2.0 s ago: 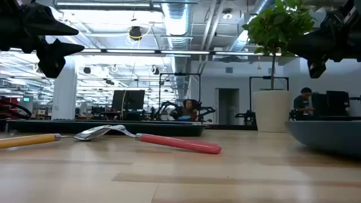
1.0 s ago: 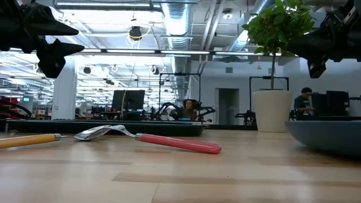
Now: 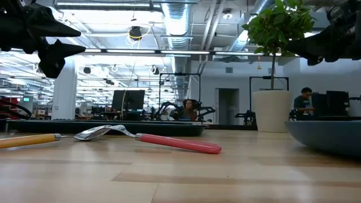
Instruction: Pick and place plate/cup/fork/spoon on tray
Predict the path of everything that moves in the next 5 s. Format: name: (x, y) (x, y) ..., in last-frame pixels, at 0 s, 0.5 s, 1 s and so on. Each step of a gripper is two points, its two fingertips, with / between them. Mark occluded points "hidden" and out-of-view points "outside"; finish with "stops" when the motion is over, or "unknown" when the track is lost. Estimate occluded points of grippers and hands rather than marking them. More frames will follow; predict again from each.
blue patterned cup: hidden hidden hidden hidden hidden hidden hidden hidden hidden (24, 46) (83, 44)
robot's left gripper: (84, 50)/(80, 37) (88, 56)/(88, 45) (87, 16)/outside (23, 36)/(16, 15) outside outside outside outside outside outside (79, 56)/(79, 56)
robot's right gripper: (287, 47)/(285, 49) (291, 44)/(287, 44) (289, 23)/(286, 30) (287, 28)/(285, 34) (287, 28)/(285, 34) (286, 34)/(284, 39) (284, 36)/(283, 41) (284, 36)/(283, 41) stops

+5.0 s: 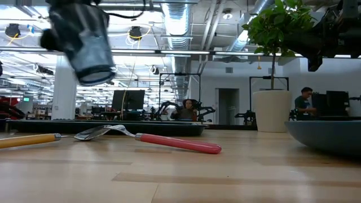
blue patterned cup: (83, 44) (134, 67) (165, 89) (165, 109) (168, 109) stops
robot's left gripper: (79, 56)/(79, 56) (138, 67)/(138, 67) (161, 95)/(161, 95) (158, 109)/(158, 109) (162, 109)/(162, 109) (163, 109)/(164, 109) (166, 106)/(171, 106) (166, 86)/(171, 84) (159, 37)/(164, 31) (122, 21)/(123, 14) (109, 74)/(97, 71)
robot's right gripper: (284, 39)/(282, 44) (284, 42)/(282, 47) (283, 48)/(282, 52) (283, 48)/(282, 52) (283, 48)/(282, 53) (283, 48)/(282, 53) (283, 48)/(282, 53) (283, 52)/(282, 57) (286, 51)/(284, 58) (290, 49)/(287, 56) (288, 51)/(285, 58)

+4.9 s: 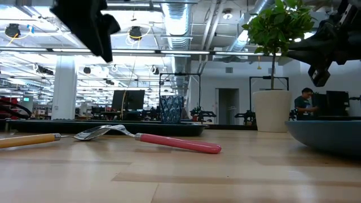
red-handled fork: (153, 140) (153, 140) (153, 140) (154, 140) (156, 139) (140, 115) (124, 92) (119, 77) (133, 76) (146, 76) (150, 76)
robot's left gripper: (110, 63)/(101, 58) (109, 81)/(93, 80) (107, 110)/(89, 118) (108, 128)/(94, 140) (102, 134)/(102, 135) (90, 118)/(90, 118) (89, 77)/(89, 77) (106, 63)/(106, 63) (115, 67)/(115, 67) (119, 68)/(119, 68) (121, 68)/(121, 68)
robot's right gripper: (288, 51)/(286, 58) (288, 51)/(286, 58) (287, 55)/(285, 62) (287, 56)/(285, 63) (287, 56)/(285, 63) (286, 53)/(284, 60) (271, 54)/(271, 58) (236, 57)/(237, 76) (183, 46)/(183, 72) (151, 64)/(157, 88) (153, 73)/(159, 90)

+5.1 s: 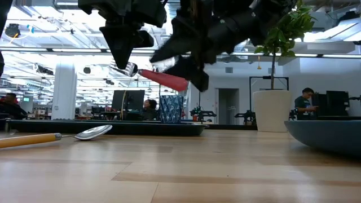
red-handled fork: (151, 76) (152, 78) (154, 80) (157, 82) (153, 75) (155, 56) (156, 46) (156, 43) (156, 42) (156, 42) (137, 61)
robot's left gripper: (121, 68)/(121, 68) (122, 69)/(122, 69) (124, 70)/(124, 70) (126, 70)/(126, 70) (142, 61)/(139, 59) (149, 12)/outside (141, 37)/(146, 22) (144, 37)/(148, 21) (146, 30)/(147, 27) (147, 26)/(147, 26) (132, 39)/(132, 39)
robot's right gripper: (151, 63)/(156, 81) (161, 60)/(167, 79) (161, 80)/(169, 95) (170, 95)/(173, 99) (163, 85)/(164, 86) (165, 74)/(165, 75) (160, 55)/(160, 57) (159, 51)/(159, 53) (159, 49)/(159, 51) (158, 45)/(159, 54) (162, 40)/(161, 63)

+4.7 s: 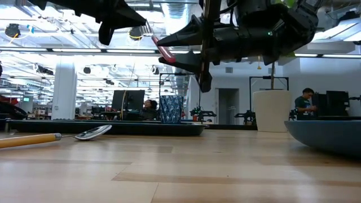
red-handled fork: (156, 41) (125, 75) (103, 101) (96, 113) (95, 116) (93, 118) (91, 119) (90, 119) stops
robot's left gripper: (146, 23)/(146, 23) (123, 50)/(123, 50) (113, 81)/(113, 81) (110, 102)/(110, 102) (108, 112)/(108, 112) (107, 116)/(107, 116) (106, 118)/(106, 118) (104, 119)/(104, 119) (101, 121)/(102, 120) stops
robot's right gripper: (158, 43)/(160, 59) (167, 41)/(165, 66) (175, 32)/(171, 60) (176, 36)/(171, 64) (176, 46)/(173, 72) stops

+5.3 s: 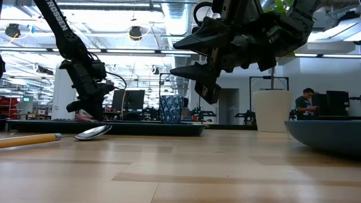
red-handled fork: (86, 119) (86, 121) (87, 122) (87, 123) (87, 123) (87, 123) (92, 122) (98, 122) stops
robot's left gripper: (101, 121)/(102, 121) (101, 121)/(101, 121) (97, 115)/(98, 114) (100, 116)/(100, 116) (95, 121)/(96, 121) (95, 121)/(95, 121) (99, 120)/(99, 120) (105, 120)/(105, 120) (114, 109)/(119, 107) (109, 121)/(116, 121) (110, 127)/(110, 127)
robot's right gripper: (175, 47)/(172, 73) (175, 47)/(172, 73) (177, 55)/(175, 80) (177, 56)/(174, 81) (177, 56)/(174, 80) (176, 56)/(174, 81) (176, 56)/(174, 81) (178, 55)/(175, 81) (179, 55)/(176, 81) (179, 55)/(176, 81) (180, 59)/(177, 84)

